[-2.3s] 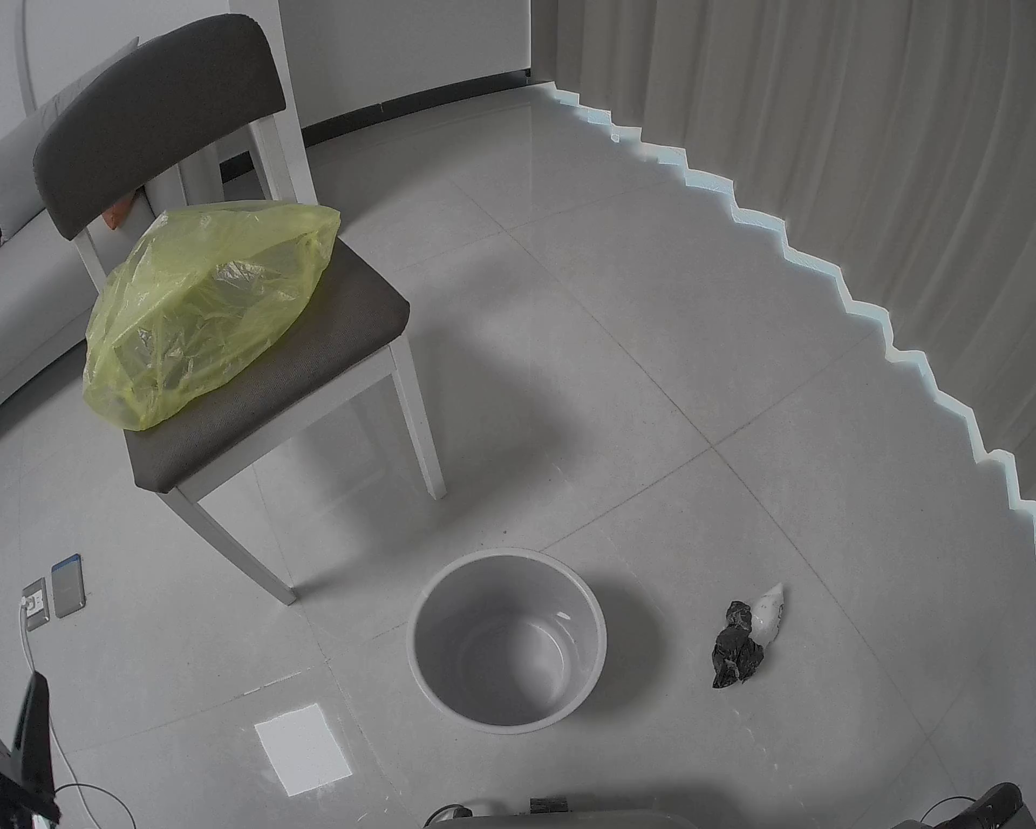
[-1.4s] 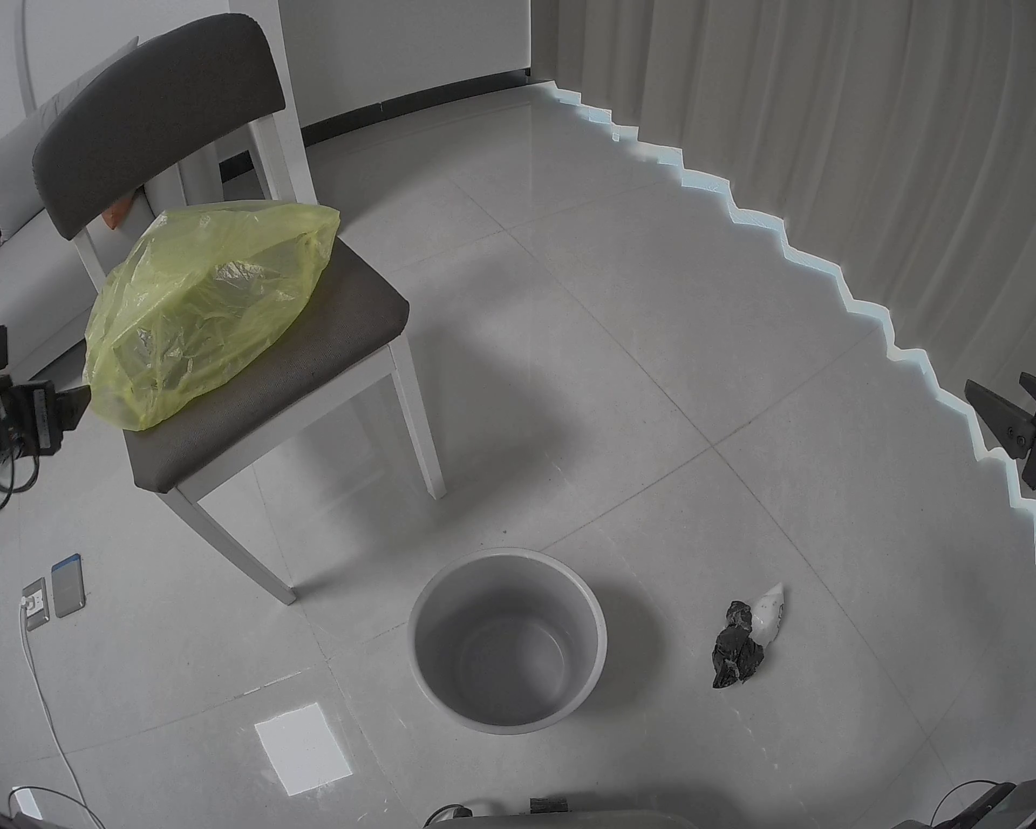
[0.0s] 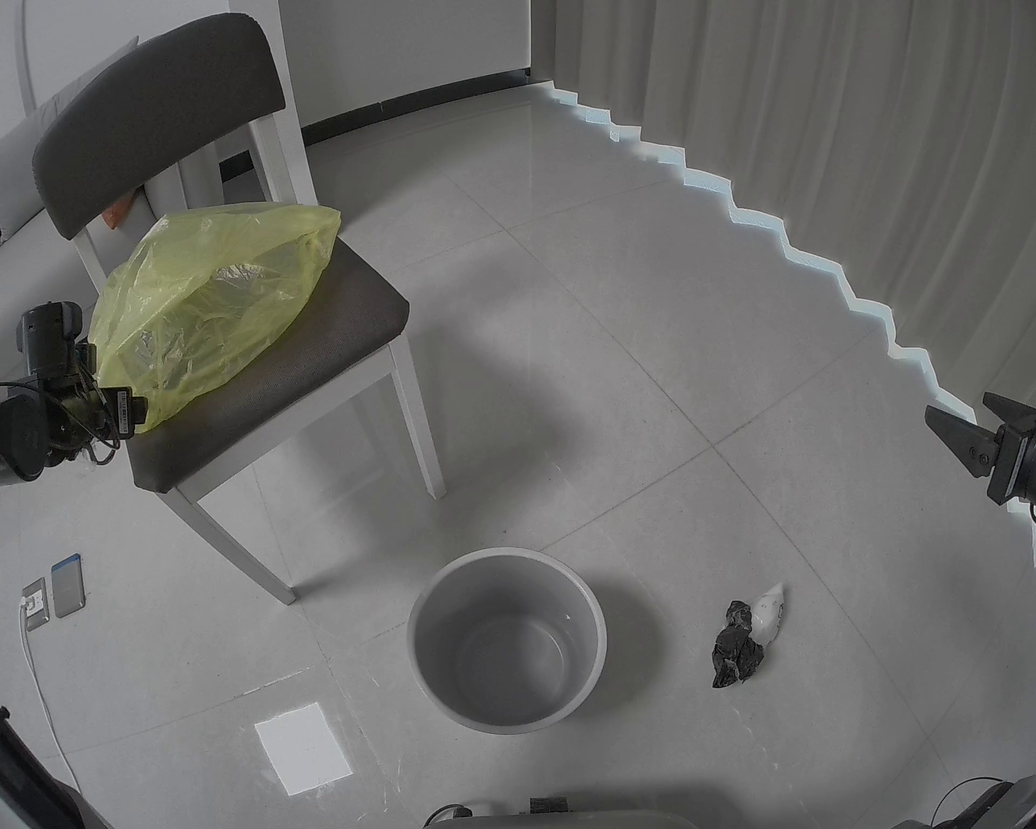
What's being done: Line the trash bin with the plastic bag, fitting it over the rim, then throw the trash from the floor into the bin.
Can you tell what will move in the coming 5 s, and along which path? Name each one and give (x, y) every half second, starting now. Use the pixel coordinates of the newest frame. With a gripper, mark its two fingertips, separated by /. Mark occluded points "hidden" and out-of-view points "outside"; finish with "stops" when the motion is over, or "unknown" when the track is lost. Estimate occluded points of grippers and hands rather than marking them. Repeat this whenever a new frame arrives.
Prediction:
yellow plastic bag: (204, 306) (222, 295) (244, 280) (274, 292) (337, 393) (375, 343) (393, 361) (412, 380) (427, 389) (439, 389) (452, 383)
robot's left gripper: (80, 412)/(145, 411) (114, 410)/(118, 410) (143, 340)/(147, 340) (295, 212)/(301, 215) (286, 218)/(289, 225) (336, 181)/(340, 187) (361, 206)/(365, 214) (391, 272)/(396, 282) (413, 289)/(418, 298) (428, 290)/(433, 300) (433, 293)/(438, 303)
robot's right gripper: (930, 411)/(985, 400) (922, 419)/(978, 407) (909, 417)/(963, 411) (869, 341)/(922, 347) (799, 274)/(861, 290) (755, 287)/(820, 298) (689, 175)/(760, 203) (614, 190)/(691, 213) (591, 322)/(668, 326) (589, 397)/(664, 384) (581, 390)/(645, 379)

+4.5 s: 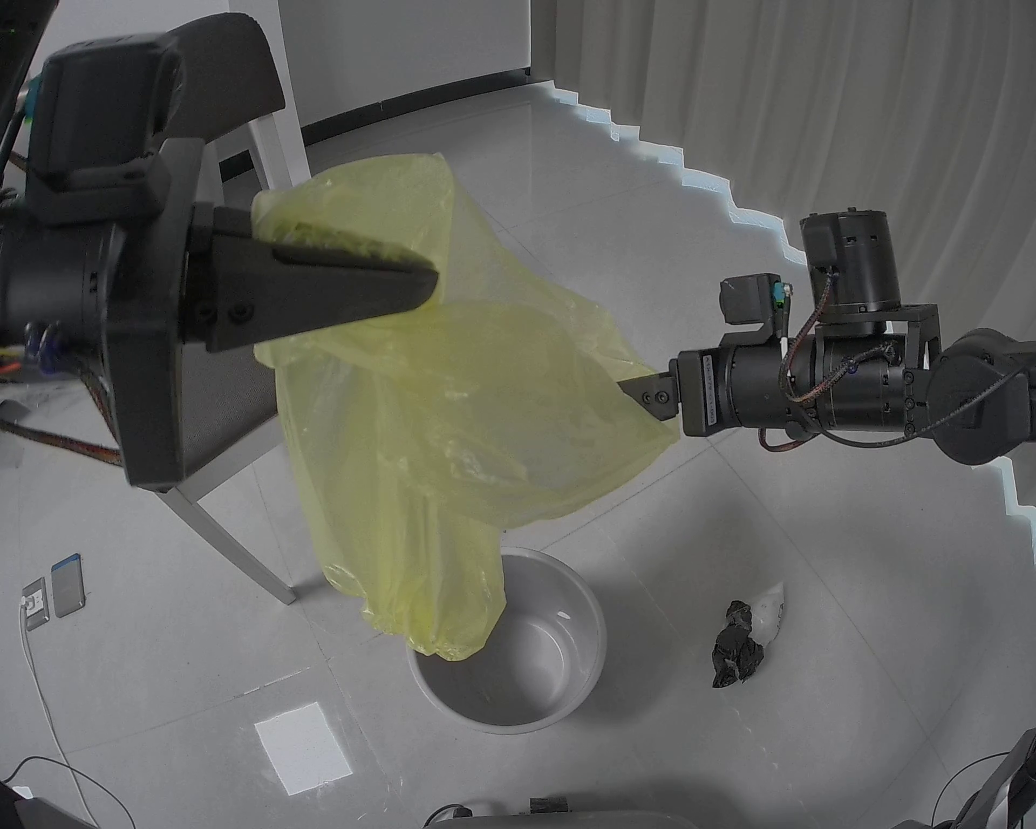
yellow plastic bag: (440, 389) (453, 382) (465, 376) (475, 409) (482, 499) (494, 560) (499, 559) (499, 560) (503, 596) (496, 587) (490, 577)
robot's left gripper: (429, 291)/(434, 300) (433, 293)/(438, 303) (445, 218)/(452, 225) (378, 446)/(384, 451) (314, 616)/(319, 619) (394, 610)/(399, 611) (415, 606)/(420, 607) (425, 609)/(430, 610) (418, 684)/(423, 685) (403, 664)/(407, 665) (398, 603)/(402, 603)
robot's right gripper: (589, 396)/(664, 383) (584, 390)/(642, 380) (615, 402)/(619, 402) (639, 409)/(643, 409) (651, 498)/(654, 497) (645, 546)/(649, 545) (641, 549)/(645, 548) (624, 562)/(627, 561) (632, 598)/(635, 596) (606, 578)/(610, 577) (616, 544)/(619, 543)

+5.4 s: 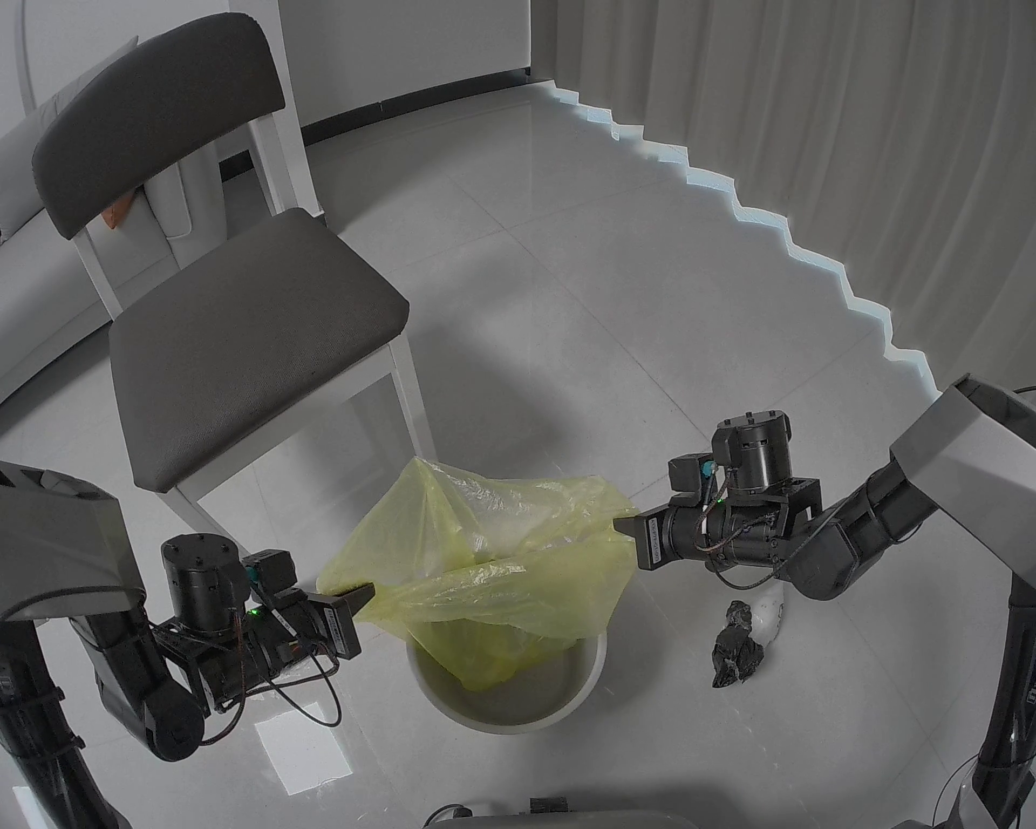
yellow plastic bag: (486, 567) (486, 560) (497, 594) (500, 619) (497, 631) (497, 628) (501, 633) stops
robot's left gripper: (370, 594)/(374, 595) (380, 574)/(384, 575) (389, 648)/(393, 649) (391, 678)/(394, 679) (391, 693)/(395, 694) (396, 690)/(400, 692) (410, 694)/(414, 695) (376, 696)/(420, 711) (333, 660)/(401, 679) (351, 588)/(419, 604) (350, 589)/(418, 604)
robot's right gripper: (616, 525)/(619, 524) (612, 506)/(615, 505) (630, 585)/(632, 584) (631, 625)/(633, 623) (607, 643)/(662, 610) (609, 632)/(664, 597) (600, 605)/(656, 573) (568, 567)/(628, 534) (540, 583)/(598, 543) (562, 594)/(613, 540) (566, 614)/(611, 554)

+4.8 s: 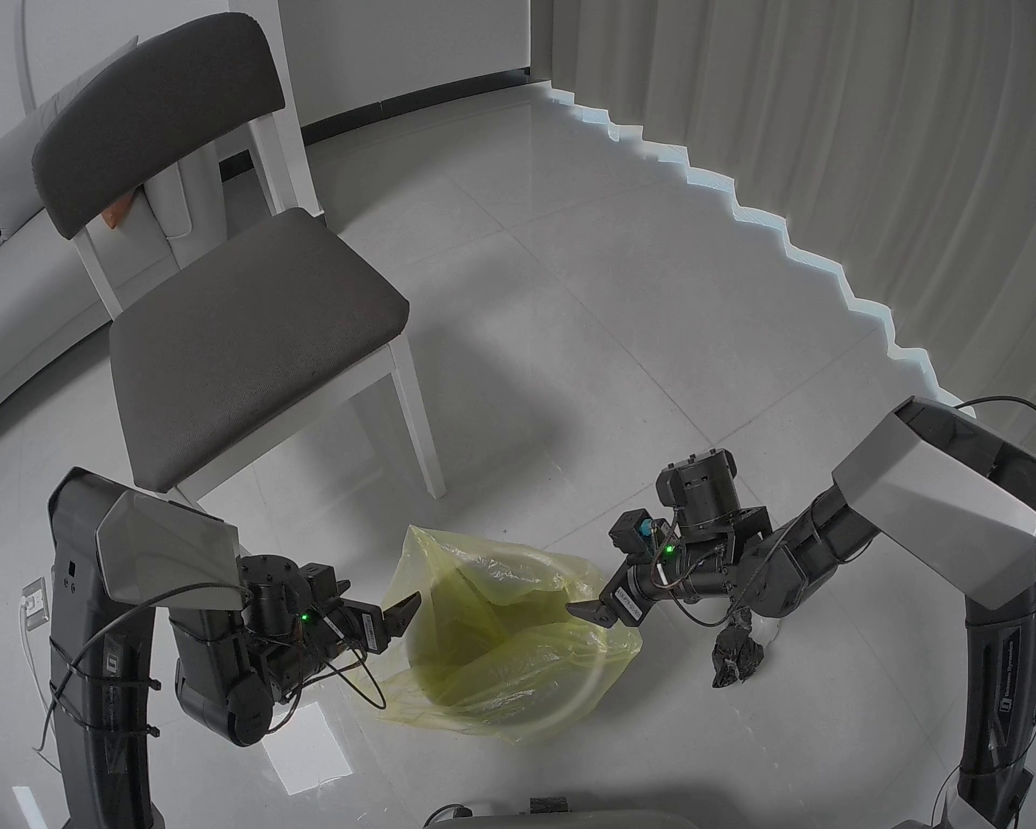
yellow plastic bag: (499, 638) (499, 638) (500, 636) (503, 633) (502, 629) (501, 630) (508, 644) (508, 650) (508, 656) (500, 666) (496, 670)
robot's left gripper: (352, 588)/(419, 603) (348, 590)/(416, 605) (350, 589)/(418, 604) (351, 584)/(419, 598) (388, 588)/(395, 589) (373, 579)/(376, 579) (383, 628)/(387, 629) (380, 637)/(384, 637) (377, 624)/(381, 625) (362, 614)/(365, 614) (363, 634)/(389, 638)
robot's right gripper: (569, 606)/(616, 547) (558, 617)/(601, 558) (593, 568)/(595, 565) (598, 558)/(600, 555) (601, 563)/(603, 561) (604, 554)/(606, 552) (612, 590)/(615, 587) (617, 589)/(620, 586) (603, 605)/(655, 555) (608, 609)/(657, 561) (608, 618)/(655, 569)

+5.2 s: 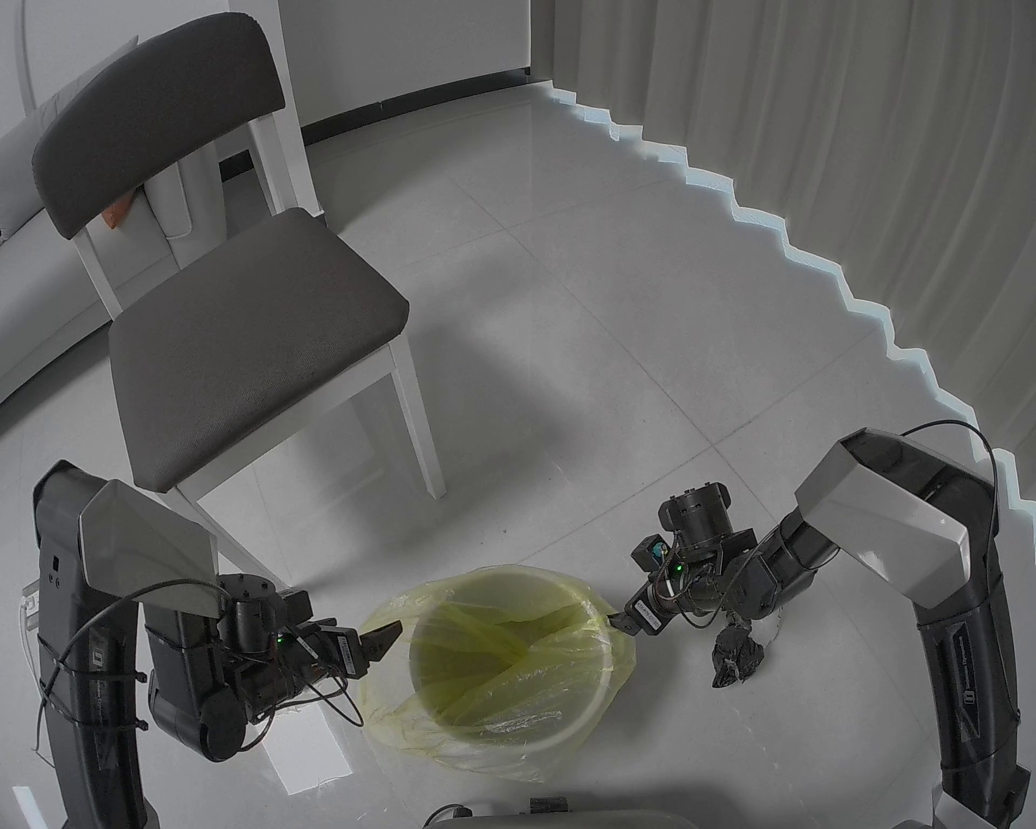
yellow plastic bag: (497, 670) (500, 669) (508, 660) (509, 658) (508, 654) (507, 625) (507, 610) (508, 614) stops
gray round trash bin: (512, 659) (512, 659) (512, 659) (512, 659) (511, 654) (509, 624) (508, 608) (510, 612) stops
crumpled black trash: (736, 648) (736, 648) (736, 648) (736, 648) (736, 644) (733, 621) (732, 610) (732, 613) (732, 615) (725, 619) (716, 623)
crumpled white trash: (767, 615) (767, 615) (767, 615) (767, 615) (766, 612) (763, 591) (761, 581) (761, 584) (761, 586) (750, 586) (737, 585)
robot's left gripper: (338, 627)/(401, 633) (312, 663)/(376, 683) (334, 637)/(397, 657) (323, 618)/(385, 637) (304, 628)/(364, 647) (296, 607)/(356, 622) (292, 599)/(353, 612) (290, 609)/(352, 621) (289, 621)/(350, 632) stops
robot's right gripper: (611, 618)/(658, 570) (620, 612)/(668, 564) (621, 609)/(669, 561) (674, 585)/(725, 542) (724, 587)/(773, 548) (727, 585)/(776, 547) (724, 582)/(771, 545) (707, 560)/(753, 527) (731, 588)/(777, 556) (735, 616)/(782, 589) (707, 625)/(756, 605)

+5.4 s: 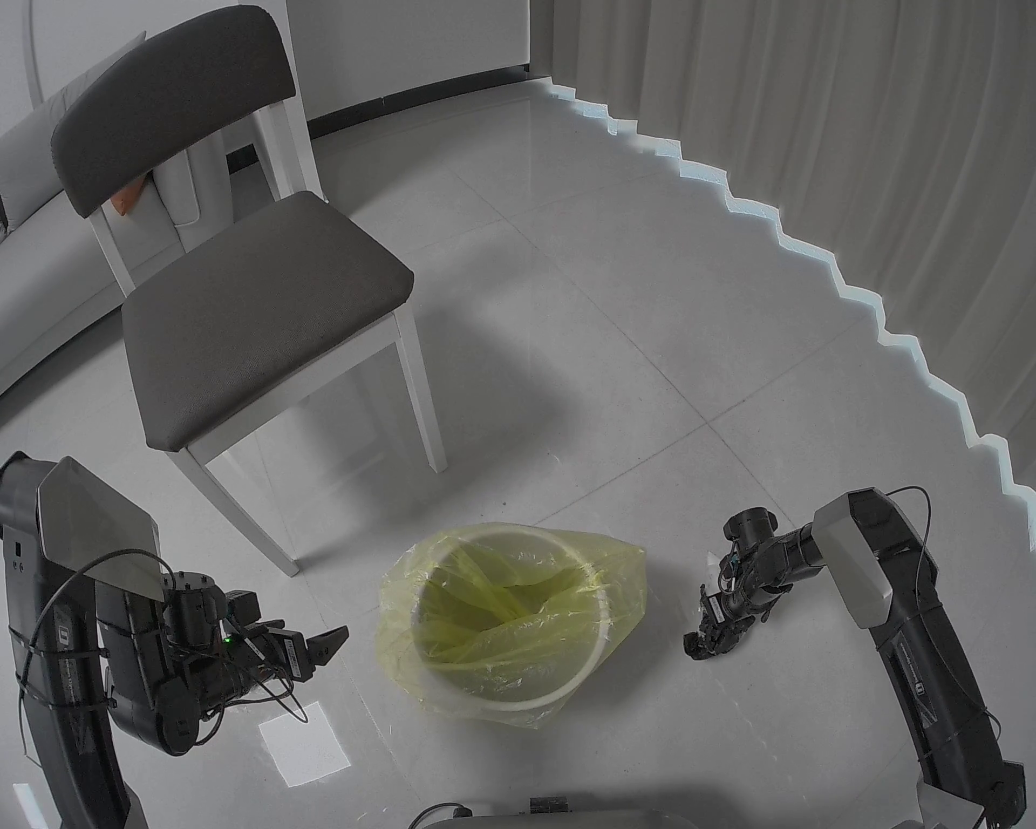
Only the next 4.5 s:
crumpled black trash: (709, 627) (619, 580) (530, 533) (473, 521) (466, 562) (489, 601) (512, 640) (523, 653) (532, 660) (539, 665)
crumpled white trash: (727, 585) (643, 528) (559, 471) (501, 458) (482, 512) (500, 551) (518, 591) (527, 603) (534, 607) (539, 610)
robot's left gripper: (286, 629)/(348, 638) (282, 621)/(343, 630) (277, 611)/(339, 621) (274, 612)/(336, 619) (270, 607)/(332, 612) stops
robot's right gripper: (717, 619)/(730, 614) (716, 520)/(721, 518) (597, 491)/(603, 488) (456, 510)/(463, 505) (474, 539)/(481, 534) (500, 556)/(505, 552) (512, 613)/(517, 608) (530, 630)/(535, 624) (506, 599)/(511, 594) (545, 638)/(549, 632)

